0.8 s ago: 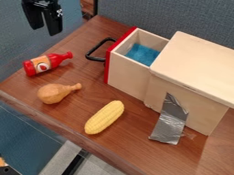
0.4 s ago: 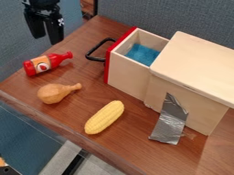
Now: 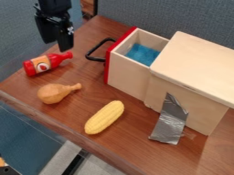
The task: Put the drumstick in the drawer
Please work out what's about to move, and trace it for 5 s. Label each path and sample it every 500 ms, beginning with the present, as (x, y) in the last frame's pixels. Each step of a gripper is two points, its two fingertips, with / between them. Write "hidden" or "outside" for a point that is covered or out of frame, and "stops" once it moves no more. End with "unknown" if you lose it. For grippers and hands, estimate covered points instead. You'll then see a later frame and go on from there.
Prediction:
brown toy chicken drumstick: (56, 93) (56, 93) (56, 93) (56, 93) (56, 93) (56, 93) (56, 93) (52, 91) (54, 76) (77, 53) (101, 38)
black robot gripper: (50, 42)/(66, 49) (54, 49)/(69, 59) (59, 56)/(72, 69) (62, 64)/(74, 78) (65, 73)/(75, 87) (67, 82)/(77, 96) (64, 85)/(71, 98) (66, 88)/(70, 94) (69, 73)/(73, 79) (88, 48)/(96, 54) (105, 32)/(116, 35)

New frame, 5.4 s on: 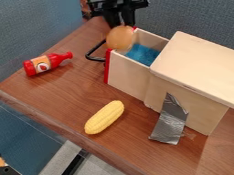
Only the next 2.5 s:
brown toy chicken drumstick: (121, 37) (127, 33) (143, 22) (148, 30) (149, 39) (146, 49)
black robot gripper: (116, 30)/(129, 28) (117, 29)/(129, 23) (133, 20)/(144, 13) (137, 27)/(150, 20) (138, 31)/(152, 26) (134, 34)/(158, 28)

